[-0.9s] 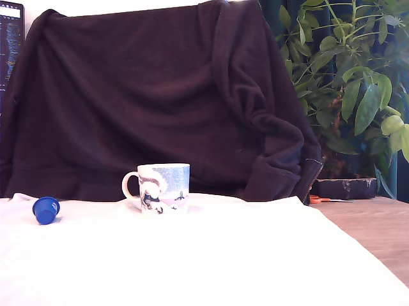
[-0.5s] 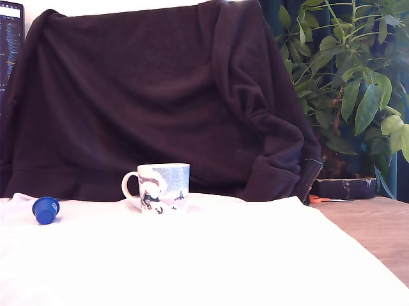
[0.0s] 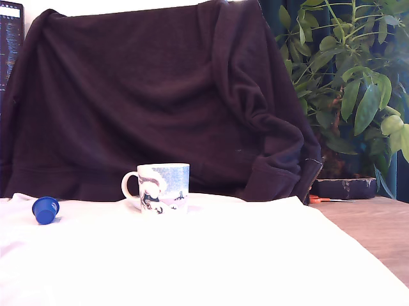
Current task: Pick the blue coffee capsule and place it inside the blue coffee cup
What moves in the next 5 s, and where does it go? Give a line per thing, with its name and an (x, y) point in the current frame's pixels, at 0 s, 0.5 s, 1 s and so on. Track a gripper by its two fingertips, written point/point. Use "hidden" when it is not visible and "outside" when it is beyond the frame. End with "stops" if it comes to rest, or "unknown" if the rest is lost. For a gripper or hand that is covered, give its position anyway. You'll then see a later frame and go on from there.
blue coffee capsule: (46, 210) (46, 210) (46, 210) (46, 210) (46, 210) (47, 210) (47, 210) (58, 194) (75, 167) (105, 152) (138, 140)
gripper: outside outside (9, 148)/(39, 127) (16, 182)/(71, 157) (23, 213)/(78, 195) (30, 219)/(74, 204) (34, 221)/(67, 211) (45, 220)/(62, 215) (68, 174)/(84, 171) (150, 141)/(163, 136) (155, 141)/(168, 136)

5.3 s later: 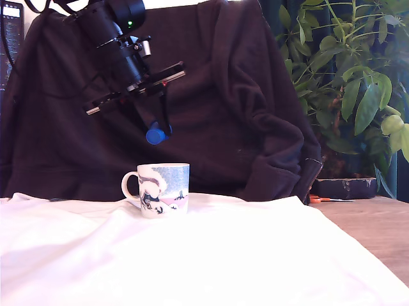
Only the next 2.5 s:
blue coffee capsule: (157, 133) (163, 153) (164, 164) hidden hidden hidden
gripper: (156, 142)/(169, 137) (158, 159)/(172, 155) (151, 164)/(174, 157) (141, 120)/(141, 120) (84, 81)/(85, 81) (62, 49)/(62, 49)

